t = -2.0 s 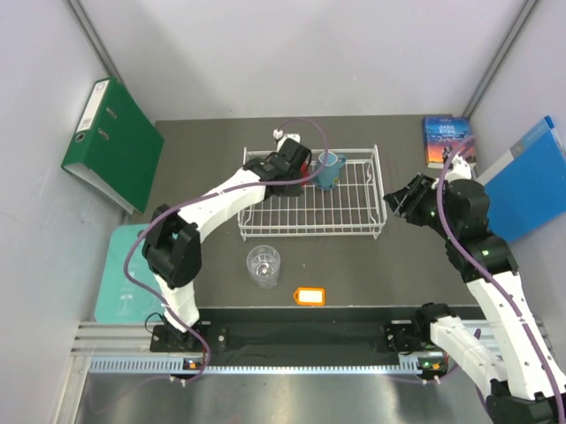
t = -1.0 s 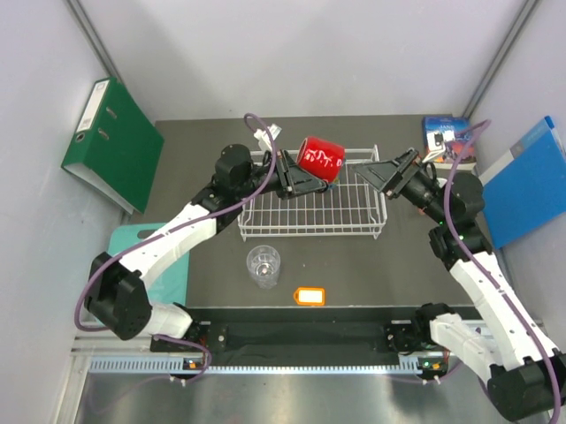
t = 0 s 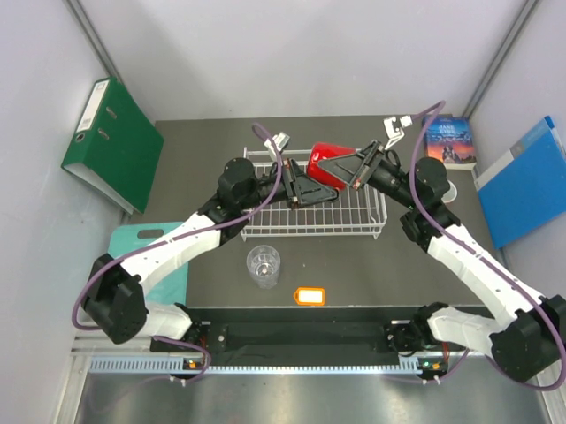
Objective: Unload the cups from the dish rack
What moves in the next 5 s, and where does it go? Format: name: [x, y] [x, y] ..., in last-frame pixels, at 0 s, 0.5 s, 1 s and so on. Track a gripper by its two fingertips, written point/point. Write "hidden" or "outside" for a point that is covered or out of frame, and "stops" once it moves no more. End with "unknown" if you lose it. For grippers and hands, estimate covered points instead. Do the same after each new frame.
red mug: [332, 166] [348, 174] [422, 199] [437, 229] [444, 241] [443, 240] stops
robot's left gripper: [335, 196]/[336, 195] [324, 196]/[335, 191] [299, 195]/[316, 182] [277, 200]/[297, 186] [261, 207]/[284, 193] [257, 208]/[281, 194] [257, 208]/[281, 194] [259, 208]/[283, 195] [264, 199]/[291, 191] [291, 167]/[320, 168] [310, 158]/[337, 166]
robot's right gripper: [319, 163]/[319, 163] [334, 168]/[336, 169] [409, 187]/[412, 189] [430, 232]/[433, 235] [432, 232]/[435, 234] [430, 232]/[432, 234] [426, 233]/[429, 235] [426, 224]/[434, 231] [411, 199]/[428, 212] [393, 191]/[416, 204] [389, 195]/[411, 204]

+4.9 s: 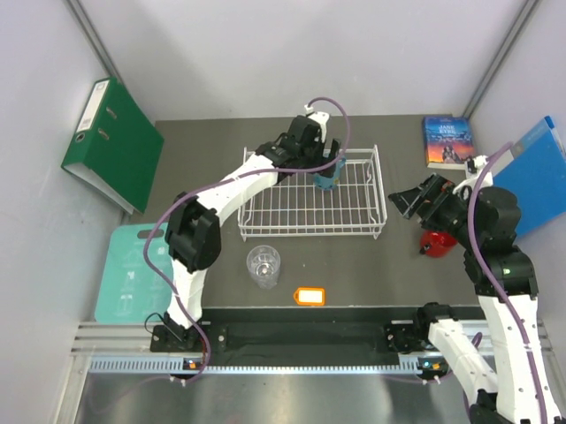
blue flowered mug: [328, 170] [327, 171] [327, 171] [326, 176] [329, 160] [339, 163] [349, 176] [352, 176] [370, 183] [408, 219] [433, 257]
robot's left gripper: [306, 161]/[333, 169] [315, 156]/[341, 164] [317, 163]/[338, 170] [317, 167]/[338, 173] [309, 150]/[333, 151] [328, 172]/[338, 163] [343, 174]/[348, 165] [347, 178]/[353, 169] [346, 178]/[354, 171] [303, 165]/[320, 157] [289, 182]/[307, 175]
robot's right gripper: [390, 195]/[413, 204] [388, 195]/[410, 204] [387, 195]/[409, 204] [387, 197]/[409, 207] [387, 189]/[407, 199] [383, 186]/[397, 197] [359, 180]/[367, 186] [351, 176]/[351, 176] [360, 180]/[361, 181] [409, 214]/[411, 215] [419, 249]/[422, 250]

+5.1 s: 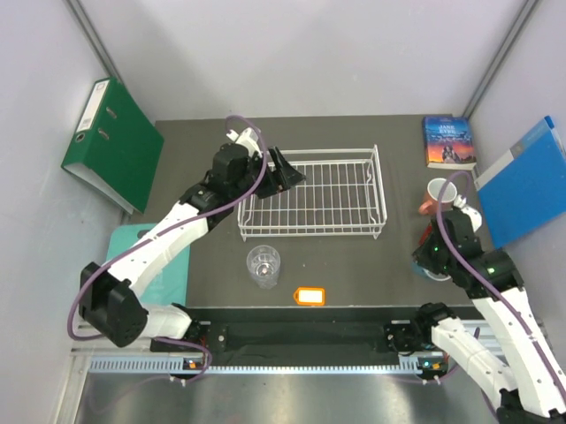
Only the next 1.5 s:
blue flowered mug: [433, 261] [410, 264] [402, 263] [399, 262]
robot's left gripper: [286, 185]/[305, 177] [279, 194]/[298, 187] [274, 199]/[295, 192] [273, 203]/[294, 196]
robot's right gripper: [416, 254]/[418, 256] [394, 258]/[396, 259] [386, 258]/[388, 259] [382, 255]/[391, 258]

